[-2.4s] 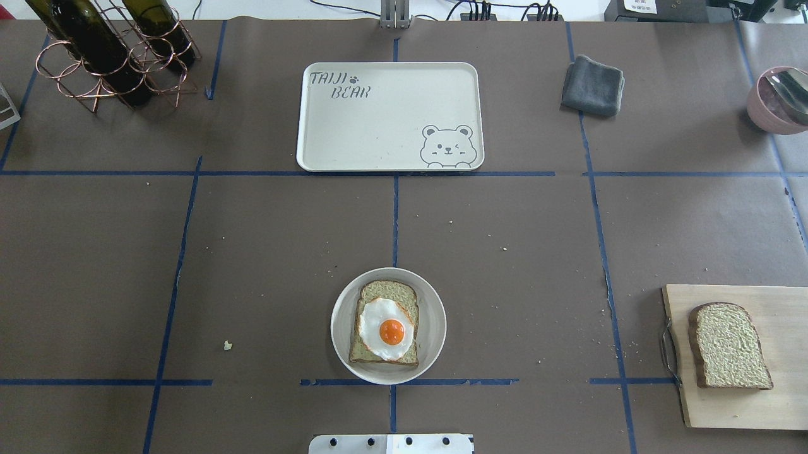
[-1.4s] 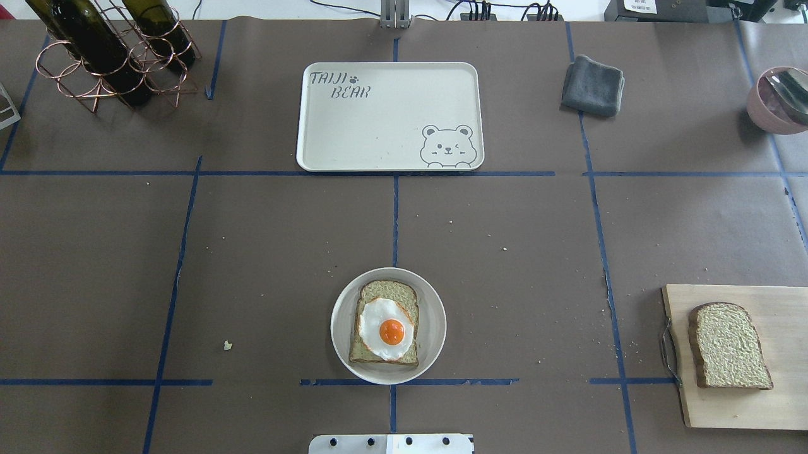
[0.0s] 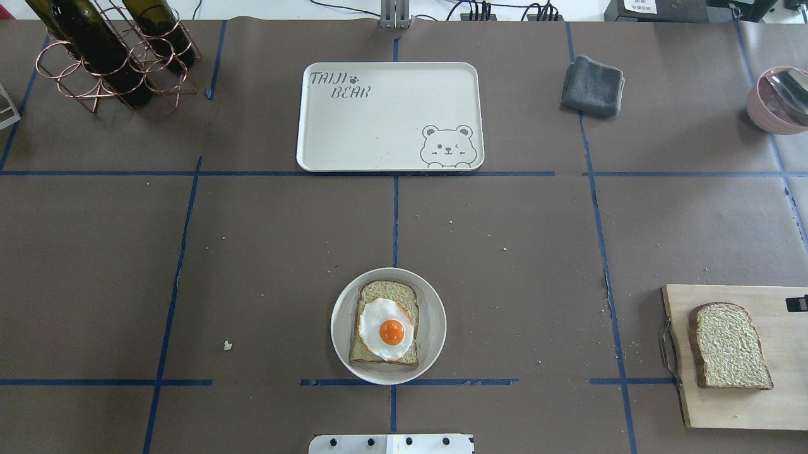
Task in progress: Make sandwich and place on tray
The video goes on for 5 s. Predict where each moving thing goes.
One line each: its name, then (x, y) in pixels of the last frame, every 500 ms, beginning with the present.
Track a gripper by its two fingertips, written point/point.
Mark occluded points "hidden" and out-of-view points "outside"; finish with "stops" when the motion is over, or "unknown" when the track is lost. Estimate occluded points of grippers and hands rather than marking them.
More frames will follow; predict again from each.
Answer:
plain bread slice: (730, 347) (730, 347) (730, 347) (730, 347) (726, 347) (716, 346) (702, 346) (643, 340) (533, 329) (424, 317) (371, 316)
robot's right gripper: (792, 305)/outside (743, 323)/(777, 325) (745, 332)/(771, 332) (741, 337)/(765, 337) (744, 338)/(754, 338) (745, 337)/(745, 337) (724, 334)/(725, 334) (658, 298)/(658, 298) (525, 255)/(526, 255) (399, 278)/(400, 278) (390, 305)/(391, 305)

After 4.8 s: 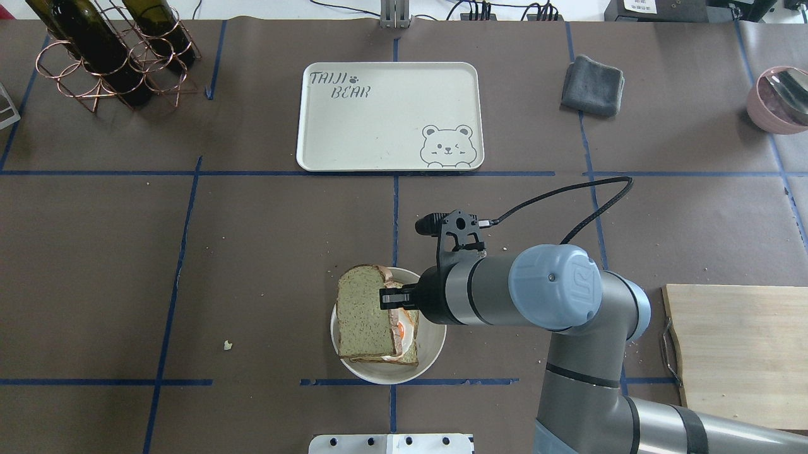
plain bread slice: (366, 311) (375, 318) (381, 318) stops
robot's left gripper: outside outside outside outside outside outside (114, 139)/(156, 157) (253, 273)/(303, 274) (295, 336)/(335, 330) (317, 340)/(339, 335) (327, 339)/(342, 336)
robot's right gripper: (387, 298)/(388, 298) (401, 308)/(401, 308) (411, 304)/(419, 304) (437, 265)/(480, 264) (538, 202)/(587, 190) (736, 171)/(781, 148) outside outside stops

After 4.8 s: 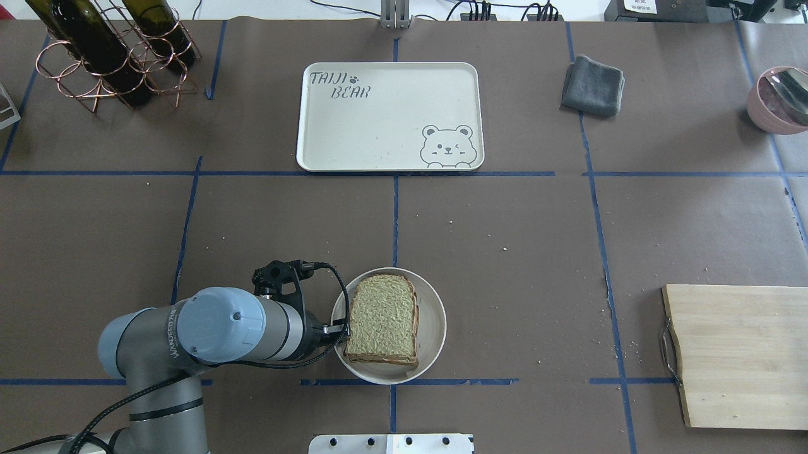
plain bread slice: (383, 318) (383, 320) (384, 303) (386, 238) (392, 139) (397, 99) stops
round white plate: (389, 325) (389, 329) (390, 311) (389, 248) (391, 148) (394, 107) stops
bread slice with egg topping: (385, 324) (384, 328) (385, 310) (385, 249) (388, 150) (392, 110) stops
fried egg: hidden hidden hidden (386, 251) (390, 151) (394, 111) stops
robot's left gripper: (322, 339)/(341, 336) (337, 338)/(339, 337) (339, 317)/(342, 316) (329, 234)/(331, 233) (335, 135)/(337, 135) (350, 110)/(352, 110) (347, 107)/(355, 106) (291, 73)/(331, 71) (180, 62)/(226, 71) outside/(3, 88) outside

